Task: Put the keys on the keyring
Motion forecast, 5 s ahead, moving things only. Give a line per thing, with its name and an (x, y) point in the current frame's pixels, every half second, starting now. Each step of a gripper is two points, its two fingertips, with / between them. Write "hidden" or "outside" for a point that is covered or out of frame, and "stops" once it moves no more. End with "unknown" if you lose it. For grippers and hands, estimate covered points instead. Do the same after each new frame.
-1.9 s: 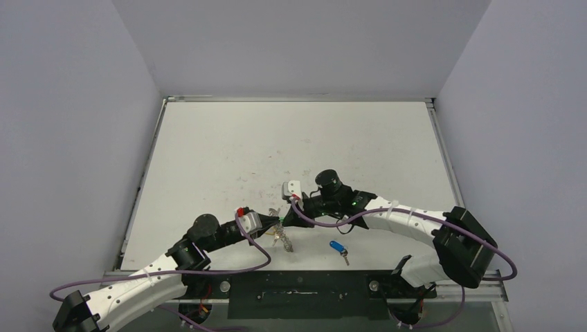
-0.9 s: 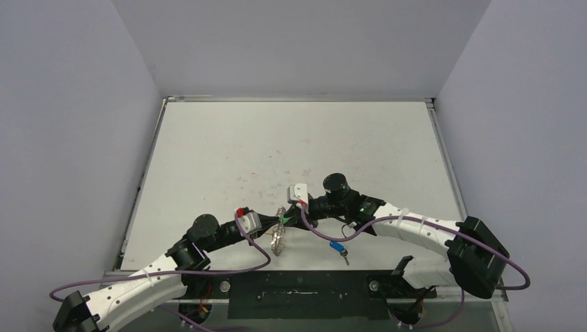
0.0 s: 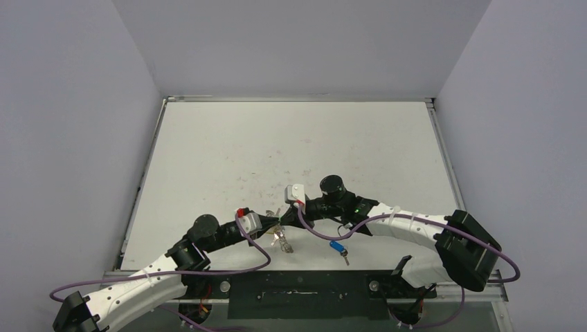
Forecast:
metal disc keyring: (280, 231) (278, 231) (278, 231) (277, 231) (278, 231) (282, 231) (293, 225) stops
key with small blue tag: (283, 228) (281, 228) hidden hidden hidden (290, 228) (313, 218) (317, 211) (315, 206) stops
robot's left gripper: (279, 218)/(280, 220) (278, 218)/(279, 220) (278, 218)/(279, 220) (278, 218)/(279, 220) (278, 218)/(279, 220) (276, 213)/(281, 226) (272, 209)/(281, 228) (263, 204)/(281, 226) (256, 207)/(279, 219) (257, 225)/(274, 225) (259, 224)/(270, 221)
robot's right gripper: (281, 222)/(280, 219) (278, 223)/(278, 219) (281, 222)/(282, 213) (282, 223)/(282, 215) (279, 222)/(279, 221) (286, 220)/(286, 218) (308, 211)/(309, 209) (312, 207)/(315, 202) (322, 192)/(344, 177) (332, 205)/(357, 203) (313, 220)/(328, 218)

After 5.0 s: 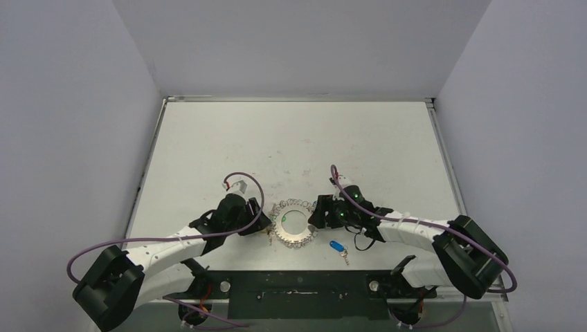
metal disc keyring: (295, 223) (284, 220) (283, 220) (283, 222) (280, 228) stops
key with green tag: (280, 216) (272, 217) (272, 217) (271, 218) stops
key with yellow tag: (268, 235) (263, 235) (265, 236) (264, 237) (258, 237) (256, 236) stops
key with small blue tag: (315, 206) hidden hidden (300, 203) (301, 210) hidden hidden (301, 213) stops
robot's left gripper: (258, 224)/(270, 221) (247, 220)/(264, 217) (252, 224)/(269, 222) (257, 227)/(269, 226) (252, 228)/(261, 226) (252, 226)/(259, 225) (249, 224)/(255, 223) (242, 220)/(251, 217) (243, 224)/(252, 221) stops
robot's right gripper: (310, 221)/(324, 219) (291, 215)/(303, 211) (296, 213)/(310, 207) (300, 222)/(307, 219) (297, 241)/(299, 240) (291, 225)/(299, 222) (289, 212)/(296, 209) (273, 209)/(279, 207) stops

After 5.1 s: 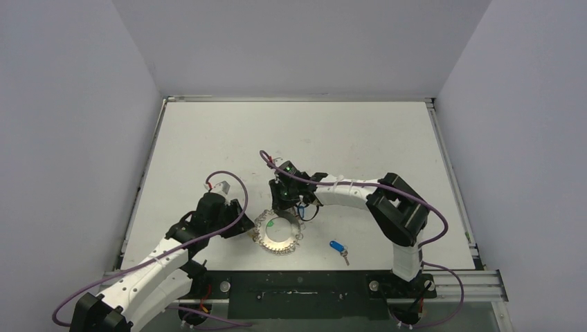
robot's right gripper: (273, 208)/(276, 207) (266, 214)/(273, 210) (257, 218)/(263, 215) (249, 219)/(254, 217) (255, 226)/(258, 225) (252, 227)/(257, 224) (256, 222)/(260, 220) (253, 216)/(257, 214) (258, 220)/(261, 218) (258, 219)/(263, 216) (253, 220)/(257, 217)

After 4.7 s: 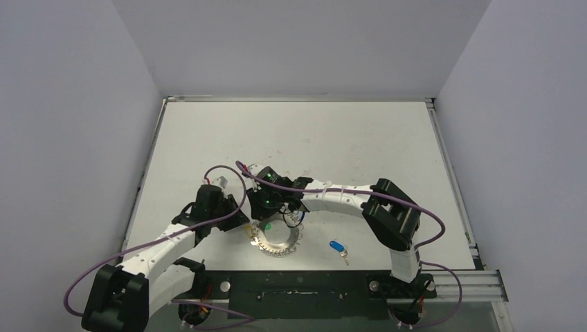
robot's left gripper: (244, 221)/(248, 219) (246, 224)/(250, 222) (251, 221)/(253, 220) (250, 220)/(252, 220) (243, 219)/(251, 216) (249, 223)/(256, 220) (255, 221)/(261, 219) (257, 222)/(260, 220) (257, 221)/(260, 220) (249, 223)/(257, 220) (258, 220)/(263, 218)
robot's right gripper: (253, 217)/(256, 215) (256, 224)/(259, 221) (255, 223)/(258, 221) (254, 222)/(256, 221) (252, 222)/(254, 221) (262, 227)/(263, 226) (265, 230)/(267, 229) stops

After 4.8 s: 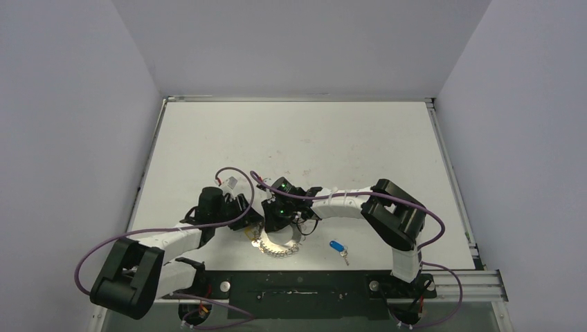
robot's left gripper: (256, 221)/(263, 218) (259, 220)/(263, 219) (257, 224)/(263, 223) (245, 217)/(254, 214) (240, 217)/(249, 214) (231, 208)/(245, 202) (223, 206)/(240, 199) (226, 200)/(241, 194) stops
robot's right gripper: (266, 231)/(268, 230) (266, 231)/(267, 230) (266, 230)/(268, 229) (266, 223)/(272, 213) (265, 224)/(268, 213) (267, 234)/(265, 225) (260, 233)/(258, 227) stops

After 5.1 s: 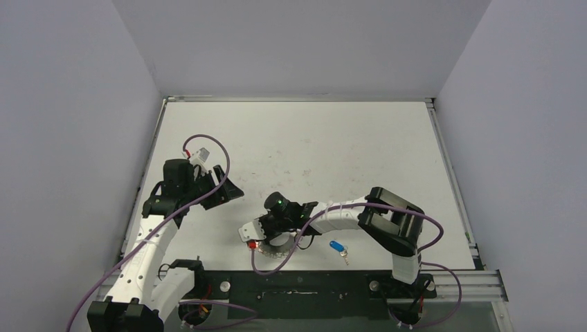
metal disc keyring: (278, 234) (277, 234) (277, 234) (277, 234) (276, 234) (275, 234) (273, 233) (270, 232) (280, 235) (285, 233) (290, 235)
key with yellow tag: hidden (251, 238) hidden hidden hidden hidden (249, 240) (246, 238) (249, 234) hidden (277, 235)
robot's left gripper: (229, 198)/(242, 192) (229, 197)/(242, 192) (230, 198)/(243, 192) (230, 198)/(243, 192) (230, 198)/(243, 192) (230, 198)/(243, 192) (230, 198)/(243, 192) (230, 197)/(243, 192) (235, 197)/(246, 193) (255, 201)/(264, 204) (271, 208)/(276, 218)
robot's right gripper: (256, 231)/(255, 230) (257, 228)/(256, 226) (257, 228)/(256, 225) (258, 234)/(257, 231) (257, 232)/(255, 228) (253, 230)/(253, 227) (251, 229)/(250, 224) (251, 222)/(251, 221) (262, 222)/(262, 220) (271, 220)/(271, 218) (280, 223)/(280, 221)

